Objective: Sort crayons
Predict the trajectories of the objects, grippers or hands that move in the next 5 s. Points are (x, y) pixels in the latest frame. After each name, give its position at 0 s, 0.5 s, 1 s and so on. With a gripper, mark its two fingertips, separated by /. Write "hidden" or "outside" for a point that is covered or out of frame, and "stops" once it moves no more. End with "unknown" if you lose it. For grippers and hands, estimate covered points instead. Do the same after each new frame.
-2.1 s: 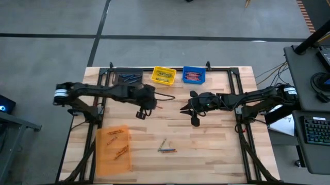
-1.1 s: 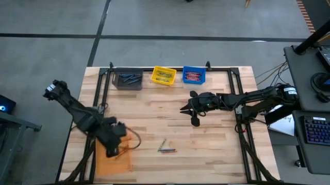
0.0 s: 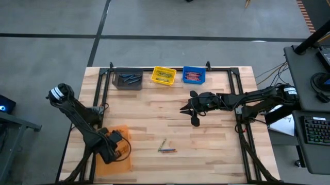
robot's left gripper: (115, 145)/(115, 145) (116, 143)/(117, 144) (122, 141)/(123, 143) (141, 124)/(141, 125) (142, 113)/(142, 115) (140, 110)/(141, 112) (140, 105)/(141, 106) (140, 104)/(141, 106) (140, 103)/(141, 104) stops
robot's right gripper: (180, 112)/(180, 110) (180, 112)/(180, 110) (180, 112)/(180, 110) (178, 117)/(178, 115) (172, 120)/(172, 118) (166, 133)/(165, 132) (166, 139)/(165, 137) (163, 138)/(163, 137) (164, 143)/(162, 138) (163, 144)/(161, 140) (163, 142)/(163, 141)

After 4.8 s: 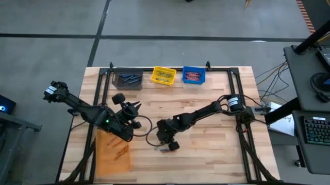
green crayon: (160, 144) (161, 143) hidden hidden (169, 76) (168, 76) stops
robot's left gripper: (140, 102)/(141, 103) (140, 102)/(141, 103) (140, 101)/(141, 102) (140, 101)/(141, 102) (140, 101)/(141, 102) (140, 101)/(141, 102) (144, 110)/(144, 111) (151, 126)/(152, 127) (155, 137)/(155, 140) (162, 143)/(162, 148) (165, 146)/(165, 151)
robot's right gripper: (163, 143)/(161, 140) (161, 140)/(161, 140) (161, 111)/(161, 111) (167, 71)/(167, 71) (166, 69)/(166, 69) (166, 71)/(167, 69) (169, 84)/(170, 82) (178, 123)/(179, 121) (179, 150)/(179, 148) (182, 158)/(182, 156) (180, 158)/(180, 156)

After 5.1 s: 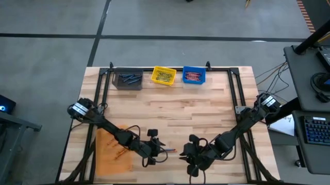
blue crayon: (168, 150) (168, 150) (168, 150) (169, 152) (170, 154) (169, 153) (168, 151) (166, 146) (164, 138) (162, 131) (140, 95)
robot's left gripper: (165, 146)/(165, 151) (166, 145)/(166, 150) (166, 144)/(166, 148) (166, 143)/(166, 148) (166, 151)/(166, 155) (165, 149)/(165, 154) (165, 148)/(164, 152) (165, 144)/(165, 149) (165, 142)/(165, 142) (160, 132)/(160, 132) (136, 94)/(136, 94)
robot's right gripper: (180, 158)/(180, 156) (179, 157)/(180, 155) (179, 156)/(179, 154) (178, 156)/(179, 154) (176, 153)/(176, 151) (171, 153)/(171, 152) (169, 148)/(170, 146) (169, 147)/(169, 146) (168, 147)/(169, 145) (172, 142)/(173, 140) (179, 131)/(179, 129)

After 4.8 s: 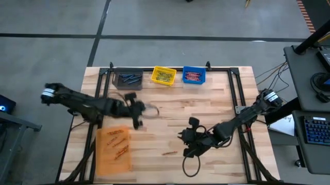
blue crayon: (145, 107) (133, 77) (137, 80) (137, 81) (137, 82) hidden (137, 82) stops
robot's left gripper: (146, 110)/(146, 110) (128, 82)/(128, 82) (129, 78)/(129, 78) (128, 75)/(129, 77) (138, 77)/(139, 79) (149, 97)/(150, 100) (150, 112)/(150, 116) (151, 122)/(152, 125) (153, 125)/(153, 128) stops
robot's right gripper: (178, 136)/(178, 134) (180, 120)/(181, 118) (180, 115)/(180, 113) (180, 116)/(180, 114) (178, 117)/(179, 115) (174, 126)/(174, 124) (172, 139)/(171, 137) (175, 148)/(174, 146) (171, 153)/(171, 151) stops

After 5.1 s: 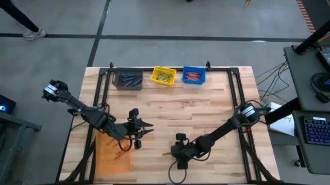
orange crayon: (170, 153) (169, 152) (163, 153) (158, 154) (155, 151) (153, 148) (152, 147) (150, 145) (127, 136) hidden hidden
robot's left gripper: (153, 126)/(154, 129) (153, 126)/(154, 129) (154, 130)/(154, 133) (151, 136)/(151, 141) (150, 144)/(147, 152) (154, 147)/(151, 154) (153, 148)/(153, 149) (152, 146)/(152, 146) (126, 135)/(126, 135) (115, 139)/(115, 139) (114, 138)/(114, 138)
robot's right gripper: (172, 154)/(172, 149) (172, 152)/(172, 151) (170, 149)/(170, 149) (159, 155)/(159, 154) (155, 152)/(155, 152) (153, 148)/(153, 148) (153, 148)/(153, 148) (156, 149)/(156, 144) (161, 145)/(161, 139) stops

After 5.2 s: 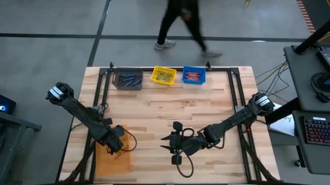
robot's left gripper: (112, 136)/(112, 136) (113, 135)/(114, 137) (132, 140)/(132, 142) (138, 127)/(138, 129) (139, 112)/(139, 114) (135, 106)/(135, 107) (136, 107)/(136, 108) (135, 105)/(135, 106) (134, 105)/(134, 106) (133, 100)/(134, 101) (134, 101)/(134, 102)
robot's right gripper: (161, 145)/(161, 140) (161, 145)/(161, 140) (161, 145)/(161, 140) (163, 134)/(162, 130) (176, 116)/(176, 113) (193, 105)/(194, 103) (204, 102)/(204, 100) (213, 101)/(213, 98) (208, 104)/(208, 102) stops

